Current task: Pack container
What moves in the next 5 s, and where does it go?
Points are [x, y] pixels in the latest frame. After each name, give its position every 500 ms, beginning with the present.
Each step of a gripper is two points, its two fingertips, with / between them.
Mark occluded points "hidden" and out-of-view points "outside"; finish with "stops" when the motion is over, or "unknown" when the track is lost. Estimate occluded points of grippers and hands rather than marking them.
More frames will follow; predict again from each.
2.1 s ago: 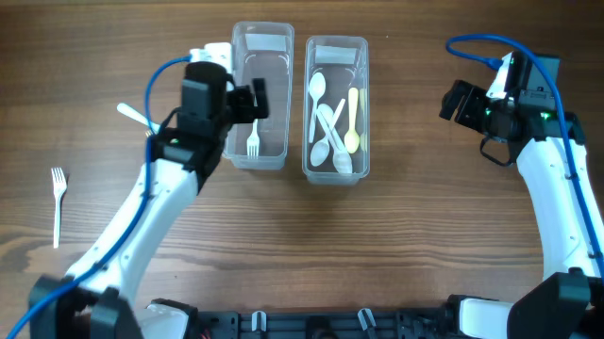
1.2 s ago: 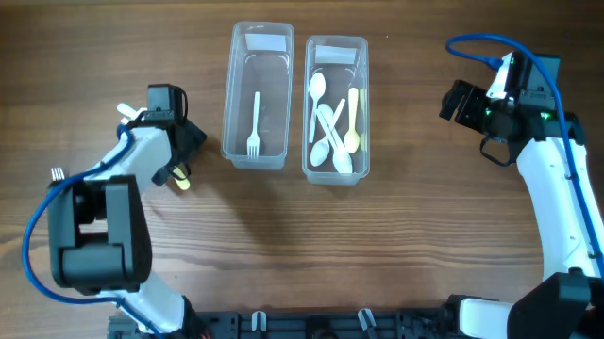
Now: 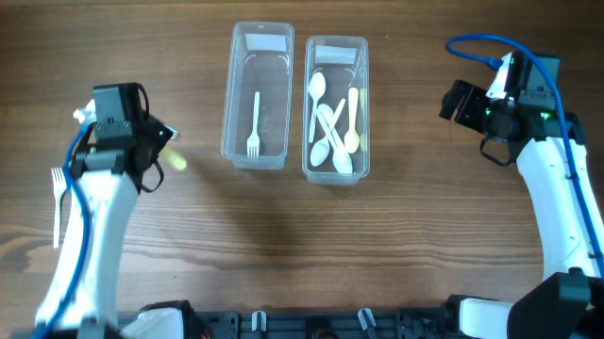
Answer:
yellow plastic fork: [154, 144] [232, 105] [243, 124] stops
light blue plastic fork: [148, 121] [148, 121] [148, 121] [148, 121] [148, 121] [148, 121] hidden hidden hidden [126, 133] hidden
robot's left gripper: [149, 137]/[150, 136] [237, 94]/[239, 94] [213, 92]/[257, 91] [131, 128]/[157, 89] [144, 102]/[165, 67] [166, 112]/[192, 84] [156, 142]/[184, 113] [144, 130]/[174, 98] [121, 140]/[153, 107] [114, 138]/[145, 107] [127, 151]/[158, 123]

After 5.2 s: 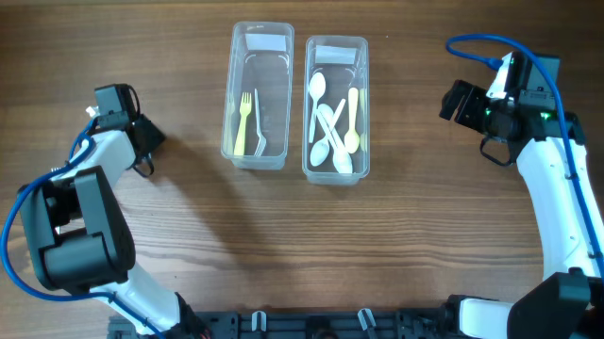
light blue plastic fork: hidden hidden [109, 118] [109, 118] [109, 118] [111, 122] [108, 126] hidden hidden [98, 147] [98, 147]
robot's left gripper: [134, 149]/[152, 134] [140, 142]/[140, 142] [115, 144]/[145, 119] [105, 93]/[132, 61] [118, 95]/[142, 65] [127, 108]/[150, 77] [133, 147]/[155, 112] [129, 165]/[153, 129] [91, 154]/[115, 114] [93, 162]/[112, 134] [95, 167]/[106, 152]

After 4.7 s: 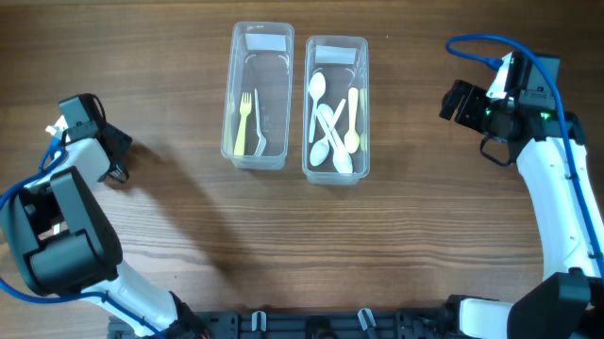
light blue plastic fork: [98, 147] [98, 147] [137, 122] [226, 89] [264, 115] stops
robot's left gripper: [97, 163]/[115, 141] [96, 158]/[97, 157] [92, 113]/[93, 112] [236, 94]/[236, 94] [163, 121]/[210, 115] [61, 222]/[99, 184] [41, 265]/[23, 218] [64, 229]/[36, 192] [22, 223]/[26, 178] [30, 230]/[43, 186] [37, 224]/[49, 182]

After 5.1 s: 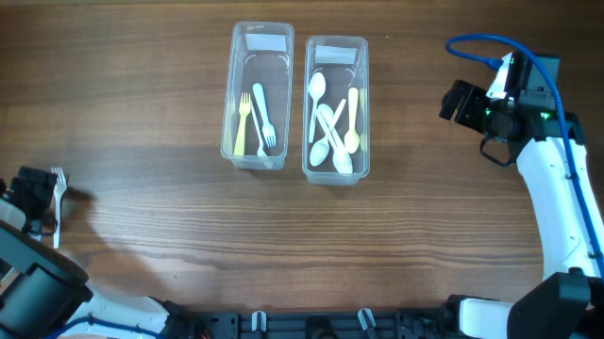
white plastic fork: [59, 205] [71, 200] [79, 196] [79, 196] [79, 196] [81, 196] [89, 139] [190, 105] [259, 114] [265, 120] [265, 120]
robot's left gripper: [40, 220]/[52, 179] [74, 204]/[86, 166] [77, 223]/[91, 184] [69, 210]/[90, 178] [64, 208]/[85, 175] [78, 198]/[83, 190] [91, 171]/[91, 171] [255, 92]/[255, 92] [220, 63]/[263, 70] [118, 94]/[162, 81] [121, 102]/[165, 89]

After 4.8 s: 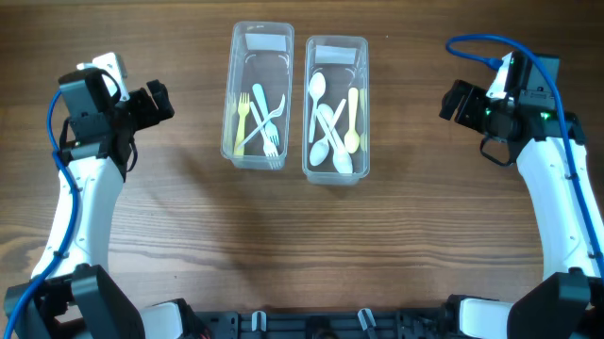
robot's left gripper: [121, 102]/[165, 88] [121, 102]/[165, 89] [121, 103]/[165, 89] [121, 103]/[165, 89] [121, 102]/[165, 89] [121, 102]/[165, 89] [121, 104]/[165, 90] [37, 154]/[118, 145] [104, 247]/[172, 244] [142, 197]/[195, 196] [156, 189]/[204, 189]
robot's right gripper: [445, 98]/[488, 116] [428, 89]/[477, 99] [493, 196]/[564, 175] [441, 174]/[501, 163] [413, 182]/[465, 167] stops

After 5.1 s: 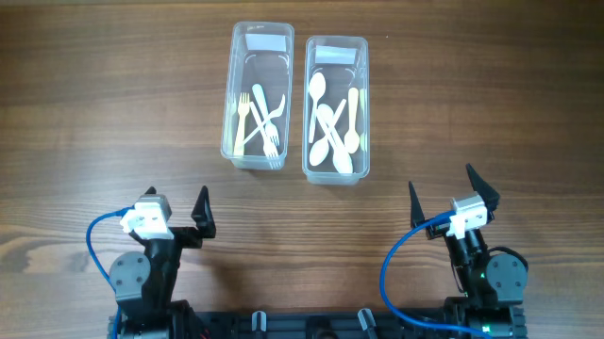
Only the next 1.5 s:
robot's left gripper: [156, 188]/[204, 188] [168, 184]/[218, 193] stops

